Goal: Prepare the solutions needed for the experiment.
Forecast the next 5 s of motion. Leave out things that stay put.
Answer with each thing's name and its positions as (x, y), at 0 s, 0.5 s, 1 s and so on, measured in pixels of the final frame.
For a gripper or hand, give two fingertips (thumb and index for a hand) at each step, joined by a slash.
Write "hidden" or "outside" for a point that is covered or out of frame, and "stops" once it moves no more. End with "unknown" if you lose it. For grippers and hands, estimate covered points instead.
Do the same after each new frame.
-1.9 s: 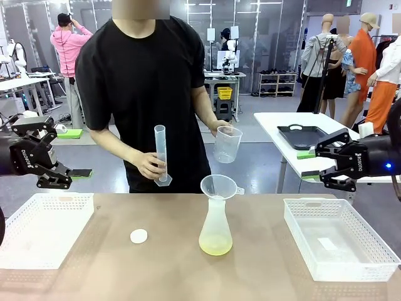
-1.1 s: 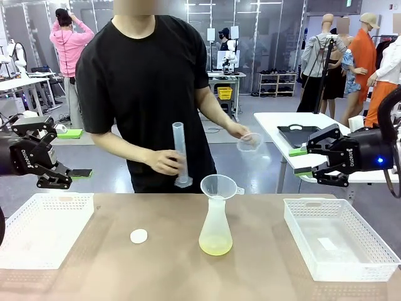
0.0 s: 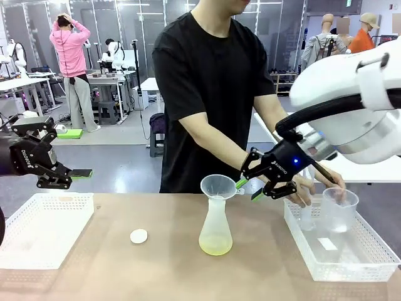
hand on the left: (306, 184)/(314, 193) (291, 186)/(299, 195) (228, 182)/(236, 190) (170, 183)/(175, 189) (168, 182)/(172, 187) (170, 185)/(173, 191) (172, 187)/(174, 195) stops
hand on the right: (330, 187)/(341, 196) (327, 182)/(340, 189) (284, 171)/(294, 175) (225, 175)/(230, 180) (224, 172)/(228, 177) (232, 180)/(236, 185) (239, 186)/(242, 191) stops
robot's right gripper: (251, 199)/(237, 187) (249, 194)/(235, 184) (250, 190)/(235, 181) (252, 190)/(237, 181) (246, 190)/(231, 182) (247, 195)/(230, 189) (239, 194)/(223, 188) (238, 197)/(222, 190) (237, 203)/(222, 195) (233, 207)/(219, 198) (226, 203)/(221, 200)

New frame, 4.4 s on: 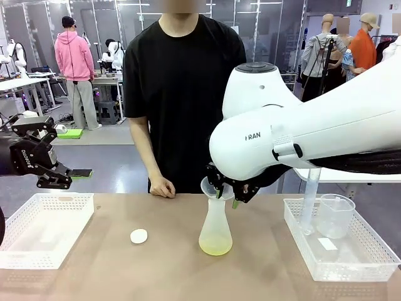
clear plastic funnel: (219, 192) (219, 192) (215, 193) (214, 191) (214, 174) (213, 149) (249, 153) (285, 157) (305, 161) (302, 160) (355, 201)
hand on the left: (172, 187)/(174, 196) (172, 187)/(174, 196) (172, 187)/(174, 196) (172, 187)/(174, 196) (172, 187)/(174, 196) (172, 187)/(174, 196) (172, 187)/(174, 196) (172, 187)/(174, 196) (169, 190)/(170, 197) (154, 200)/(147, 203) (220, 198)/(226, 216)
hand on the right: (238, 186)/(242, 192) (238, 186)/(242, 192) (238, 187)/(242, 193) (238, 189)/(242, 193) (238, 191)/(244, 193) (238, 191)/(244, 193) (238, 191)/(243, 193) (238, 191)/(243, 193) (235, 190)/(241, 192) (225, 183)/(229, 187) (231, 183)/(235, 186)
robot's right gripper: (233, 206)/(219, 197) (228, 204)/(220, 200) (226, 199)/(224, 198) (223, 197)/(222, 196) (225, 181)/(224, 180) (224, 157)/(223, 156) (233, 148)/(232, 147) (289, 157)/(287, 156) (321, 167)/(319, 166) (320, 166)/(318, 165) (376, 200)/(373, 198)

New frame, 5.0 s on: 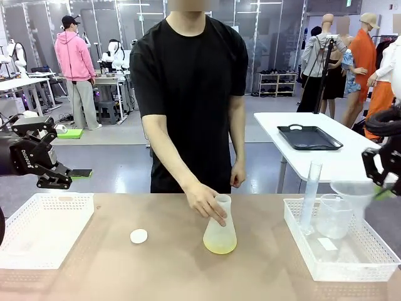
clear plastic funnel: (355, 201) (357, 215) (347, 228) (340, 230) (340, 233) (342, 237) (344, 239) stops
conical flask with yellow liquid: (220, 228) (214, 214) (210, 211) (186, 217) (183, 218) (181, 209) (181, 204) (182, 202) (181, 204) (179, 212) (180, 228)
white screw cap: (139, 236) (139, 236) (139, 236) (139, 236) (153, 213) (179, 179) (179, 177) (179, 176) (178, 178) (178, 185) (179, 202)
hand on the left: (220, 198)/(226, 216) (209, 182)/(216, 200) (206, 179)/(214, 197) (174, 202)/(170, 219) (160, 203)/(153, 214) (178, 174)/(178, 184) (178, 167)/(180, 175) (179, 163)/(178, 168) (181, 168)/(175, 173) (183, 180)/(176, 188) (184, 196)/(177, 204)
hand on the right: (231, 183)/(235, 186) (237, 183)/(239, 187) (240, 187)/(242, 191) (235, 185)/(237, 189) (210, 183)/(209, 194) (187, 182)/(182, 200) (187, 177)/(181, 195) (186, 175)/(181, 193) (186, 176)/(181, 195) (196, 179)/(192, 194) (223, 184)/(224, 187)
robot's right gripper: (376, 200)/(373, 198) (375, 219)/(373, 217) (365, 229)/(363, 228) (356, 230)/(354, 228) (355, 231)/(346, 225) (354, 229)/(343, 222) (354, 230)/(343, 222) (354, 230)/(343, 222) (340, 217)/(330, 209) (299, 173)/(292, 163) (292, 166)/(287, 154)

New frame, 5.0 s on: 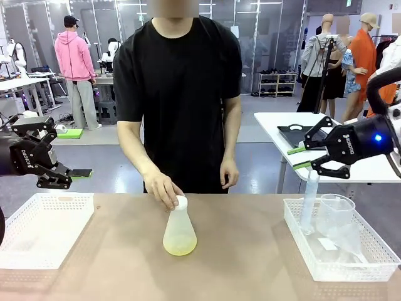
clear graduated cylinder: (310, 198) (310, 198) (310, 198) (310, 198) (310, 198) (310, 198) (309, 186) (299, 159) (295, 136) (294, 119) (295, 114)
clear plastic beaker: (335, 216) (335, 216) (335, 216) (335, 216) (335, 216) (335, 216) (332, 207) (320, 177) (312, 151) (308, 133) (307, 127)
clear plastic funnel: (346, 240) (346, 240) (346, 240) (346, 240) (346, 240) (346, 240) (342, 231) (327, 196) (318, 163) (314, 142) (312, 134)
white perforated basket: (338, 240) (338, 240) (338, 240) (338, 240) (338, 240) (338, 240) (335, 232) (321, 194) (313, 160) (311, 138) (310, 131)
hand on the left: (184, 196)/(177, 204) (177, 195)/(171, 202) (170, 193)/(166, 199) (164, 192)/(160, 196) (222, 189)/(224, 197) (280, 187)/(288, 198) (311, 219)/(320, 230) (316, 200)/(324, 209) (309, 163)/(315, 169) (310, 139)/(313, 145) (311, 130)/(312, 136)
hand on the right: (223, 184)/(224, 187) (225, 180)/(227, 184) (227, 177)/(229, 181) (229, 174)/(231, 177) (251, 175)/(257, 181) (273, 176)/(282, 184) (289, 182)/(300, 190) (290, 161)/(300, 166) (287, 137)/(295, 140) (288, 123)/(296, 124) (287, 119)/(295, 119)
robot's left gripper: (82, 137)/(91, 171) (82, 137)/(91, 171) (82, 137)/(91, 171) (82, 137)/(91, 171) (82, 137)/(91, 171) (93, 151)/(102, 176) (112, 159)/(117, 164) (111, 159)/(116, 165) (126, 170)/(132, 171) (133, 202)/(143, 188) (145, 210)/(150, 192)
robot's right gripper: (292, 166)/(287, 154) (294, 178)/(292, 159) (300, 186)/(298, 151) stops

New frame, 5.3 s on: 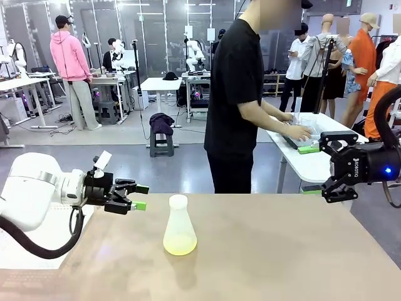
conical flask with yellow liquid: (180, 228) (180, 228) (180, 228) (180, 228) (180, 228) (180, 228) (180, 228) (180, 228) (180, 227) (179, 226) (168, 215)
white screw cap: (179, 201) (179, 201) (179, 201) (179, 201) (179, 201) (179, 201) (179, 201) (179, 201) (179, 200) (176, 198) (166, 188)
hand on the left: (310, 130)/(310, 137) (252, 166)/(249, 169) (256, 166)/(253, 170) (291, 143)/(289, 149) (307, 147)/(310, 153) (315, 156)/(323, 161) stops
robot's left gripper: (146, 206)/(149, 190) (146, 207)/(149, 191) (158, 226)/(162, 209) (165, 223)/(170, 206) (175, 222)/(180, 205) (183, 222)/(188, 206) (188, 221)/(192, 206) (193, 217)/(196, 208) (195, 212)/(196, 210) (194, 210)/(195, 208) (188, 204)/(190, 200)

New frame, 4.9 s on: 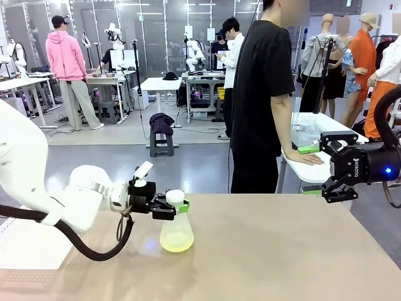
conical flask with yellow liquid: (176, 224) (135, 180) (89, 162) (57, 166) (53, 172) (49, 177) (43, 189) (46, 198) (49, 205) (51, 212) (53, 218)
white screw cap: (175, 196) (133, 152) (84, 135) (48, 138) (43, 143) (39, 150) (33, 165) (38, 173) (41, 179) (44, 186) (48, 192)
robot's left gripper: (192, 207)/(192, 205) (163, 168)/(165, 165) (105, 142)/(107, 138) (67, 151)/(68, 146) (67, 152)/(68, 148) (58, 160)/(59, 156) (52, 173)/(55, 169) (55, 180)/(58, 176) (59, 190)/(63, 187) (60, 197)/(66, 192) (53, 204)/(67, 192)

